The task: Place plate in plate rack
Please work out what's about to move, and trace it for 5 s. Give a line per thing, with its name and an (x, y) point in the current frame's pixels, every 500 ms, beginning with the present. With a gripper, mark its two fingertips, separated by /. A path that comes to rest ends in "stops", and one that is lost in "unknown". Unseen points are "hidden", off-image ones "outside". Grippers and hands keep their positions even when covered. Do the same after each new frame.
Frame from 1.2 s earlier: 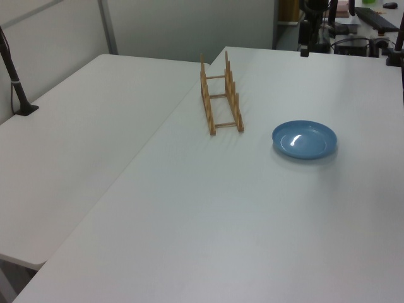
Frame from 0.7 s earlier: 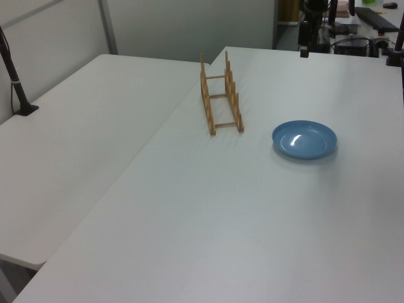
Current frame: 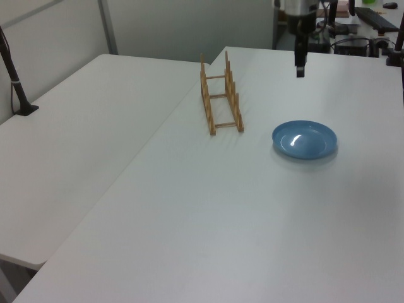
blue plate: (304, 140) (304, 140) (304, 140) (302, 140) (273, 107) (240, 56) (223, 38) (219, 43) (224, 44) (222, 56) (219, 66)
gripper: (303, 62)/(301, 76) (294, 97)/(299, 108) (298, 118)/(301, 124) (297, 123)/(297, 124) (274, 86)/(274, 87) (256, 35)/(255, 35) (243, 19)/(242, 20) (241, 27)/(240, 28) (246, 26)/(245, 27) (242, 36)/(241, 37) (237, 43)/(236, 45)

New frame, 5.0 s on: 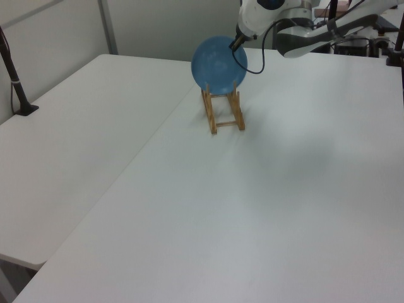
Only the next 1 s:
blue plate: (219, 66) (220, 75) (220, 75)
gripper: (238, 43)/(236, 44) (239, 41)/(231, 51) (238, 37)/(220, 52)

